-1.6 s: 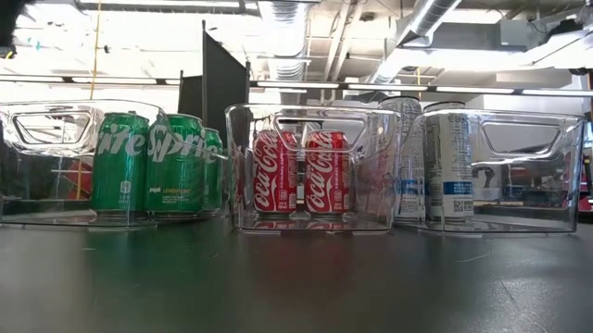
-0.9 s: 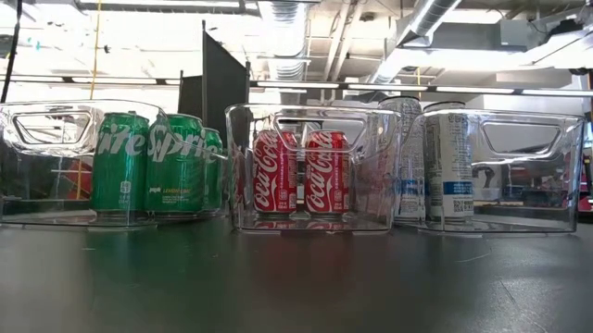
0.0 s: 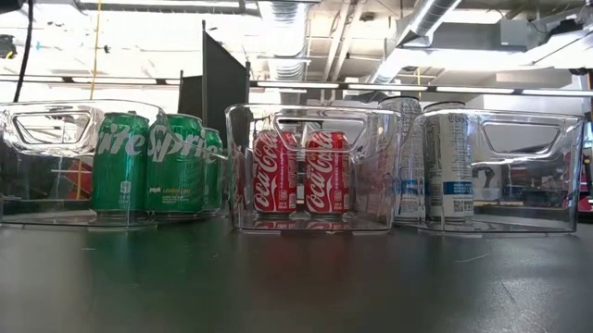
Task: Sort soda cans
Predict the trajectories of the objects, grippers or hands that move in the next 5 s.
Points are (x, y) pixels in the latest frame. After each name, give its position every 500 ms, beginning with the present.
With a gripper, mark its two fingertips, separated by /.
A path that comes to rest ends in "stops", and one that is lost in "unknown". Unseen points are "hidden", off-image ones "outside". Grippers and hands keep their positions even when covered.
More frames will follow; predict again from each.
red Coca-Cola can with white logo: hidden hidden hidden hidden (35, 9) (180, 24) (250, 55) (256, 82) (258, 108) (263, 132) (269, 147)
left gripper: outside outside outside outside outside outside (251, 53)/(249, 65) (255, 85)/(255, 93) (254, 112)/(257, 118) (257, 137)/(260, 140) (271, 151)/(270, 153)

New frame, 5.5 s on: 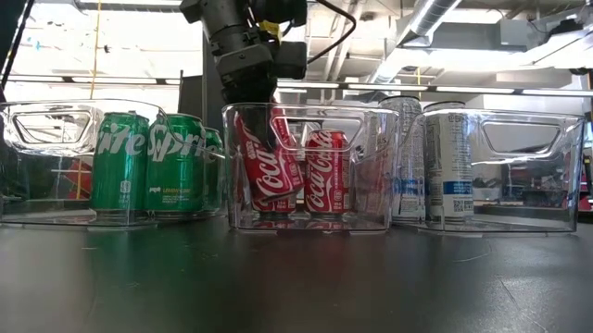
red Coca-Cola can with white logo: (267, 150) (264, 151) (263, 151) (263, 152) (262, 153) (262, 153) (264, 156) (269, 166) stops
left gripper: (271, 153)/(270, 154) (269, 154)/(268, 155) (268, 154)/(267, 155) (267, 154)/(266, 155) (266, 154)/(266, 156) (265, 154)/(265, 156) (265, 155)/(265, 156) (265, 153)/(266, 156) (263, 137)/(265, 144) (235, 87)/(239, 97) (172, 11)/(177, 14)
right gripper: outside outside outside outside (268, 100)/(271, 102) (274, 106)/(277, 108) (281, 112)/(284, 114) (282, 117)/(285, 119) (287, 109)/(290, 111) (291, 81)/(294, 85) (298, 41)/(302, 47)

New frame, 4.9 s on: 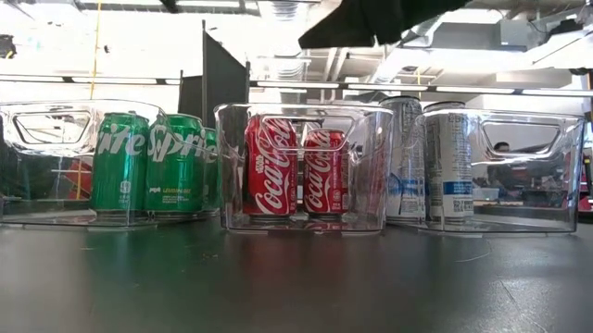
left gripper: (172, 11)/(177, 14) outside outside outside outside outside outside outside outside outside (281, 2)/(269, 20)

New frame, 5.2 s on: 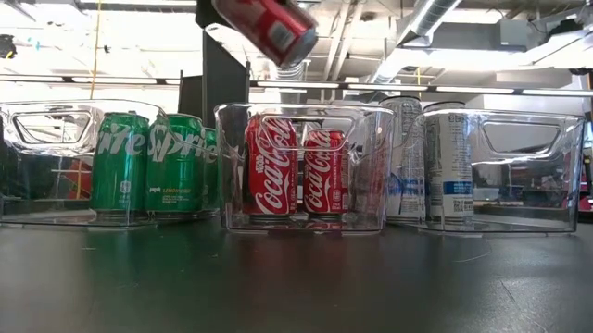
red soda can with barcode: (265, 21) (288, 15) (278, 28) (285, 15) (277, 22) (303, 51) (324, 104) (326, 131) (326, 140) (325, 150) (324, 161)
left gripper: (281, 2)/(269, 20) (298, 0)/(286, 14) (295, 9)/(280, 26) (296, 0)/(284, 15) (291, 4)/(279, 21) (310, 46)/(302, 56) (331, 116)/(323, 115) (334, 148)/(326, 143) (334, 155)/(327, 151) (331, 157)/(325, 154) (327, 158)/(323, 156)

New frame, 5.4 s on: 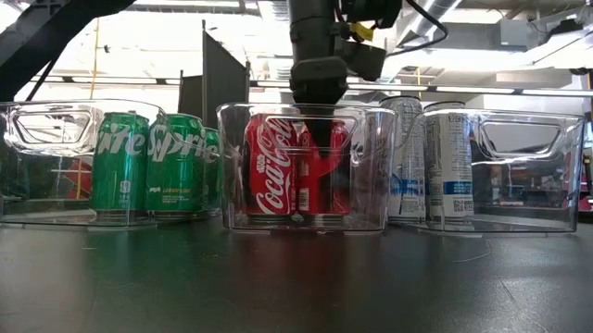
clear bin of Sprite cans: (107, 164) (107, 164) (107, 164) (107, 164) (107, 164) (107, 164) (115, 164) (130, 165) (135, 165) stops
left gripper: (324, 158)/(321, 158) (334, 105)/(326, 108) outside outside (19, 76)/(16, 74) outside outside (31, 174)/(35, 172) (26, 141)/(29, 138) (7, 91)/(9, 88) outside
right gripper: outside outside outside outside outside (528, 6)/(532, 11) (526, 6)/(530, 11) (523, 18)/(527, 22) (536, 62)/(541, 66) (561, 103)/(566, 105) outside

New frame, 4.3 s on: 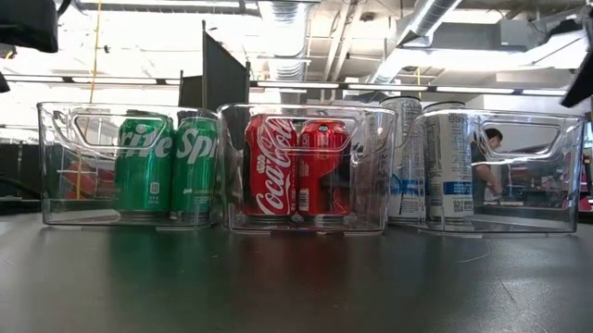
left gripper: (7, 91)/(9, 88) outside outside outside outside outside (102, 6)/(83, 60) (117, 28)/(86, 72) (122, 61)/(96, 99) (132, 67)/(106, 105) (143, 73)/(109, 110)
right gripper: (561, 103)/(566, 105) outside (587, 185)/(589, 183) outside outside outside (512, 0)/(514, 38) (504, 15)/(509, 60) (495, 45)/(500, 87) (490, 60)/(496, 97) (492, 76)/(498, 108)

